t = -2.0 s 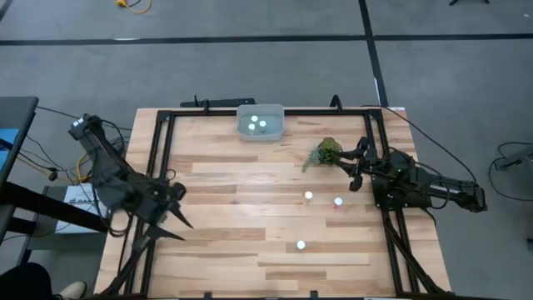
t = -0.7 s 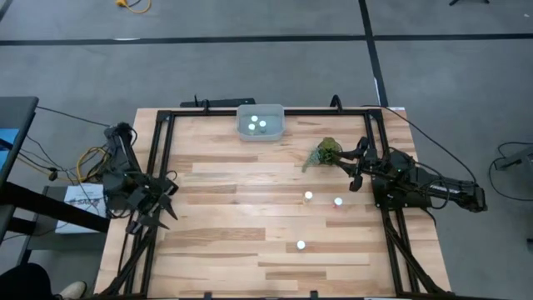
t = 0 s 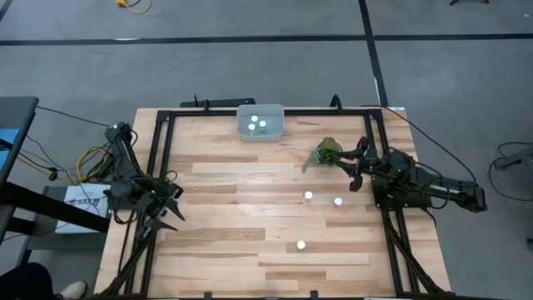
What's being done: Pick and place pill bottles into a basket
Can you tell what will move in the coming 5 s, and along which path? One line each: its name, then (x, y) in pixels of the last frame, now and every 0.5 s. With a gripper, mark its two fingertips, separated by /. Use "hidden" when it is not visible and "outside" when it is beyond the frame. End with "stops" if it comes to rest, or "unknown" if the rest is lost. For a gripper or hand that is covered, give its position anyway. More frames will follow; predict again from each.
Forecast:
robot's left gripper: (183, 222)/(177, 231) (187, 215)/(182, 224) (197, 203)/(193, 212) (206, 191)/(203, 200) (209, 185)/(207, 194) (213, 189)/(211, 197) (213, 190)/(211, 198) (210, 187)/(208, 195) (207, 173)/(206, 181) stops
robot's right gripper: (333, 160)/(334, 154) (333, 160)/(334, 154) (333, 160)/(334, 154) (333, 160)/(334, 154) (333, 160)/(334, 154) (333, 160)/(334, 154) (333, 160)/(334, 154) (333, 160)/(334, 154) (333, 162)/(334, 156) (331, 174)/(332, 169) (329, 184)/(330, 178)

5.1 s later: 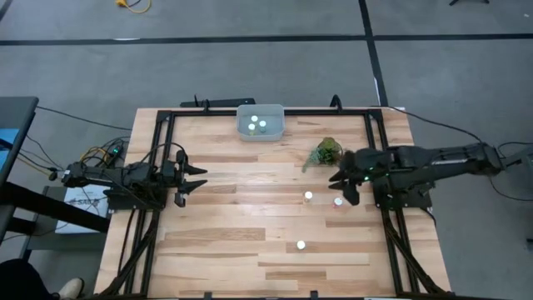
robot's right gripper: (328, 187)/(329, 182) (318, 196)/(318, 189) (311, 205)/(311, 196) (310, 200)/(310, 190) (307, 199)/(307, 188) (306, 200)/(306, 189) (307, 202)/(307, 193) (302, 197)/(302, 191) (283, 150)/(284, 144) (277, 121)/(278, 116) (269, 112)/(271, 108)

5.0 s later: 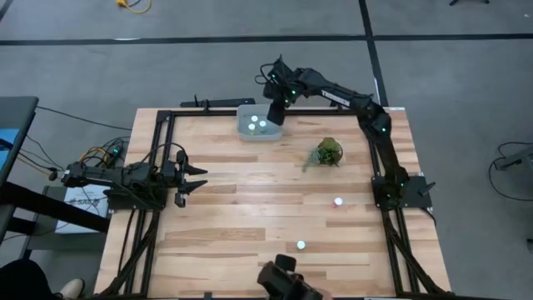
robot's right gripper: (269, 112)/(271, 108) (271, 115)/(273, 110) (270, 111)/(272, 107) (268, 111)/(270, 107) (268, 118)/(270, 114) (271, 117)/(273, 113) (270, 118)/(274, 112) (268, 114)/(271, 107) (264, 120)/(266, 112) (280, 168)/(279, 158) (289, 202)/(289, 192)

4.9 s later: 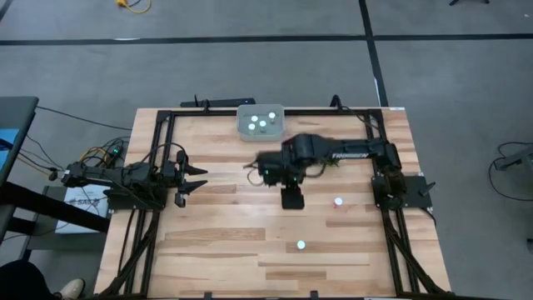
robot's right gripper: (288, 196)/(287, 185) (298, 231)/(298, 221) (303, 246)/(305, 235) (301, 248)/(303, 238) (297, 255)/(298, 245) (295, 253)/(299, 244) (293, 254)/(300, 247) (293, 253)/(301, 248) (292, 261)/(300, 255) (287, 255)/(290, 252) (244, 226)/(247, 224)

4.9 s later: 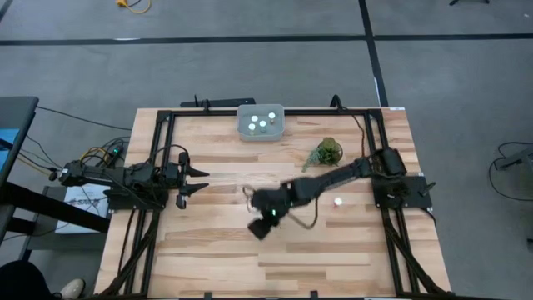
white-capped teal pill bottle: hidden hidden (263, 138) (271, 125) (273, 122) (270, 125) (268, 128) stops
robot's right gripper: (255, 236)/(258, 233) (245, 171)/(248, 170) (257, 137)/(260, 137) (268, 120)/(272, 120) (276, 118)/(280, 118) (275, 117)/(279, 117) (273, 117)/(280, 116) (267, 125)/(272, 124) (276, 165)/(280, 160) (320, 184)/(323, 178) (332, 194)/(338, 184)

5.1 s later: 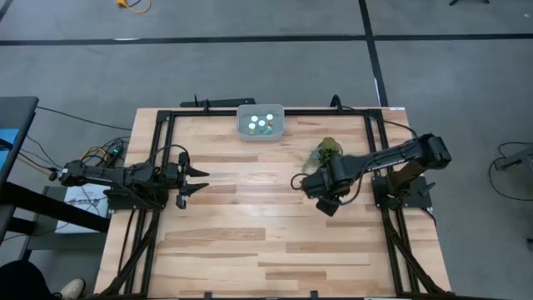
robot's right gripper: (335, 199)/(342, 189) (336, 210)/(343, 199) (331, 208)/(339, 198) (334, 206)/(337, 202) (317, 198)/(320, 194) (285, 151)/(288, 148) (268, 128)/(271, 123) (268, 125)/(271, 121) (271, 128)/(273, 124) stops

